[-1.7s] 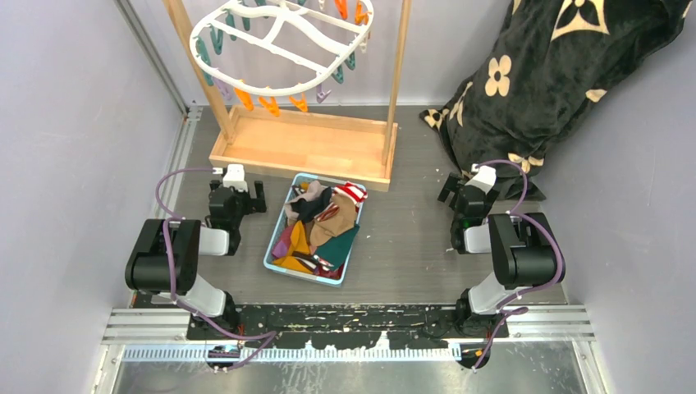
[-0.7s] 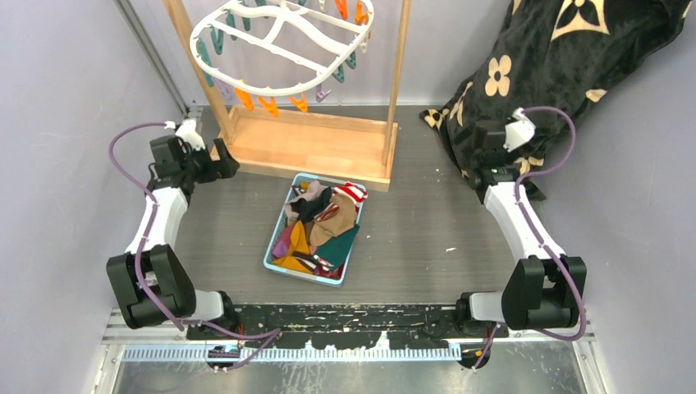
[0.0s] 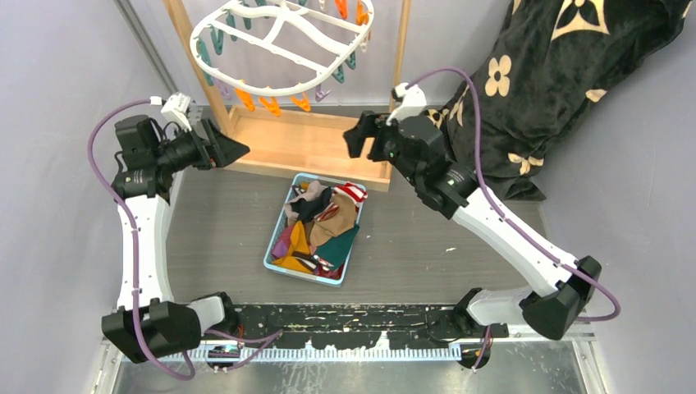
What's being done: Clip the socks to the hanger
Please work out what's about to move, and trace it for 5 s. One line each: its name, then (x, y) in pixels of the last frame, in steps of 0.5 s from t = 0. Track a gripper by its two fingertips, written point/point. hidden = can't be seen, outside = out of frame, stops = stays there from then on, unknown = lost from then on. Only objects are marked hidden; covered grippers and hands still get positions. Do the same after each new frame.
robot's left gripper: (229, 149)/(248, 147) (234, 137)/(248, 137) (231, 125)/(242, 121) (232, 124)/(241, 118) (234, 126)/(242, 120) (233, 126)/(246, 115) (245, 123)/(256, 116) (244, 110)/(257, 107) (243, 107)/(255, 102) (247, 107)/(258, 101) (249, 106)/(258, 101)
robot's right gripper: (348, 133)/(377, 131) (284, 148)/(308, 138) (269, 131)/(292, 120) (274, 120)/(292, 111) (269, 114)/(280, 107) (269, 113)/(274, 110) (265, 122)/(270, 120) (256, 123)/(261, 120) (254, 123)/(259, 120) (250, 125)/(255, 122) (246, 125)/(251, 122)

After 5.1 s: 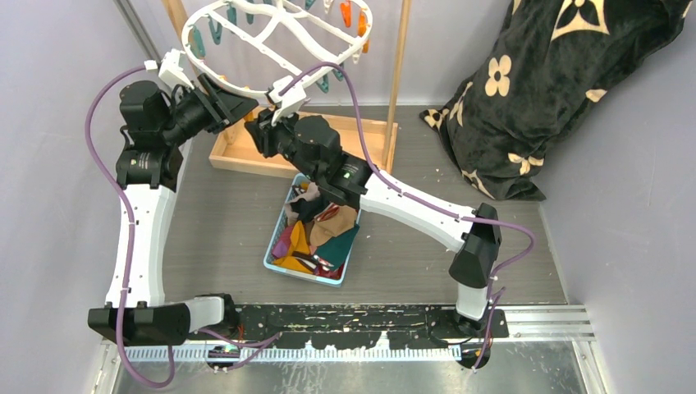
red and white striped sock: (346, 197) (346, 197) (346, 197) (346, 197) (346, 197) (346, 197) (346, 189) (342, 184) (319, 188) (309, 239) (311, 242)
white round clip hanger: (277, 46) (291, 44) (290, 44) (287, 45) stops
robot's right gripper: (245, 126)/(251, 123) (241, 129)/(252, 123) (294, 179)/(316, 169) (362, 203)/(381, 206) (358, 194)/(369, 201) (354, 195)/(362, 200) (357, 194)/(358, 195) (345, 160)/(345, 160) (316, 171)/(316, 171) (306, 244)/(316, 244) (315, 242)/(336, 243)

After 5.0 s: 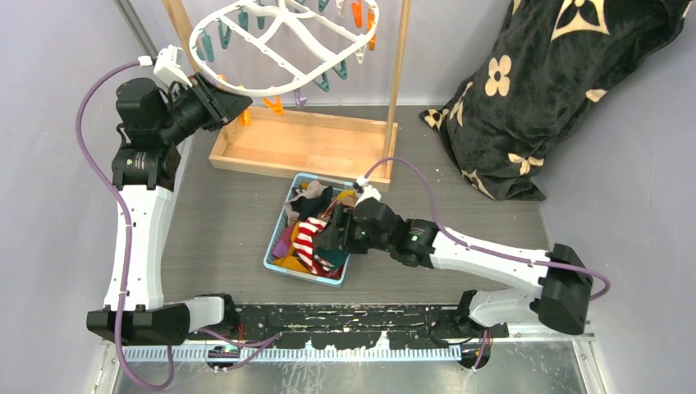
robot's right gripper: (317, 239)/(337, 242) (327, 216)/(338, 232) (330, 217)/(336, 231) (327, 213)/(332, 227) (328, 218)/(333, 230) (320, 211)/(320, 211) (312, 199)/(312, 199) (333, 249)/(344, 253) (328, 242)/(337, 244) (330, 242)/(340, 244) (326, 237)/(327, 237)

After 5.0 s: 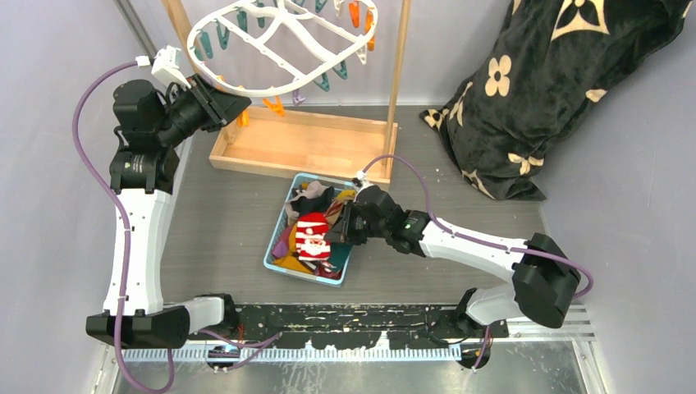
red and white striped sock: (313, 236) (312, 213) (293, 188) (276, 166) (266, 165) (259, 162) (260, 165) (260, 167) stops
robot's right gripper: (326, 237)/(327, 237) (319, 199)/(319, 199) (285, 140)/(285, 140) (260, 147)/(260, 147) (255, 140)/(255, 140) (249, 134)/(249, 134) (250, 145)/(250, 145) (247, 140)/(247, 140) (242, 144)/(242, 144) stops

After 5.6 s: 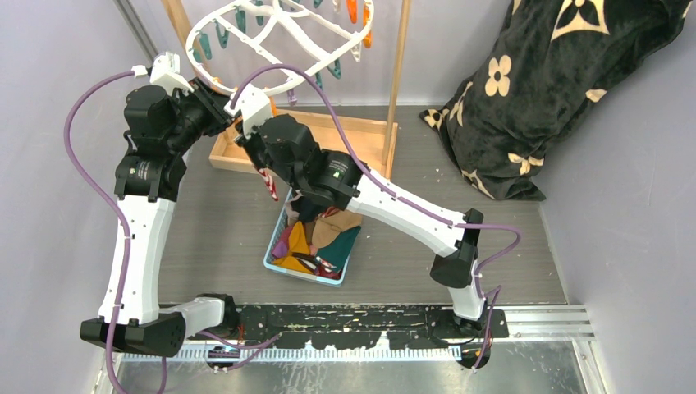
red and white striped sock: (259, 165) (260, 174) (261, 184) (257, 171) (257, 174) (253, 173) (253, 171) (256, 177) (259, 199) (261, 211) (261, 211)
robot's left gripper: (237, 104)/(242, 101) (237, 103)/(242, 101) (237, 103)/(242, 101) (237, 103)/(242, 101) (237, 103)/(242, 101) (237, 103)/(242, 101) (232, 106)/(244, 100) (227, 114)/(245, 104) (228, 110)/(236, 106) (230, 120)/(243, 115) (206, 128)/(215, 122)
robot's right gripper: (245, 135)/(245, 135) (242, 132)/(242, 132) (247, 152)/(247, 152) (240, 138)/(240, 138) (239, 142)/(239, 142) (236, 137)/(236, 137) (237, 136)/(237, 136) (235, 144)/(242, 138) (258, 143)/(278, 130) (292, 140)/(317, 131) (252, 220)/(269, 204)

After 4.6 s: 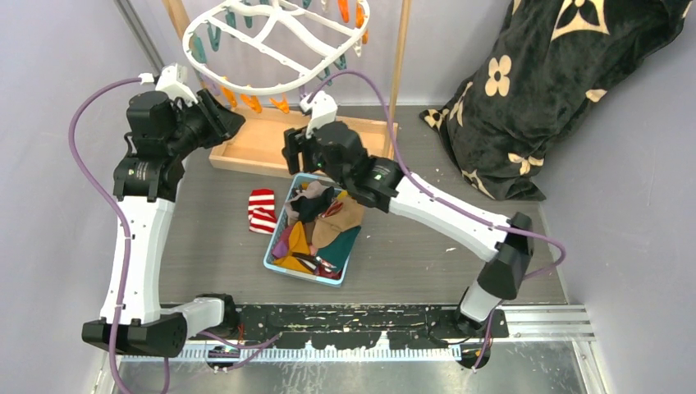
red and white striped sock: (261, 211) (261, 211) (261, 211) (260, 213) (248, 214) (289, 217) (311, 215) (323, 211) (334, 208) stops
robot's left gripper: (230, 122)/(243, 117) (202, 130)/(212, 124) (206, 136)/(216, 131) (208, 136)/(218, 132) (223, 139)/(232, 141) (269, 170)/(275, 176) (271, 183)/(277, 189) (271, 180)/(277, 185) (270, 173)/(277, 177) (263, 165)/(269, 168) (263, 173)/(270, 176)
robot's right gripper: (284, 152)/(308, 142) (249, 228)/(265, 210) (257, 223)/(268, 208) (259, 223)/(259, 222) (248, 200)/(248, 200) (286, 195)/(286, 195) (325, 210)/(325, 210) (349, 196)/(354, 193) (329, 202)/(346, 186) (331, 243)/(332, 215) (316, 216)/(316, 212)

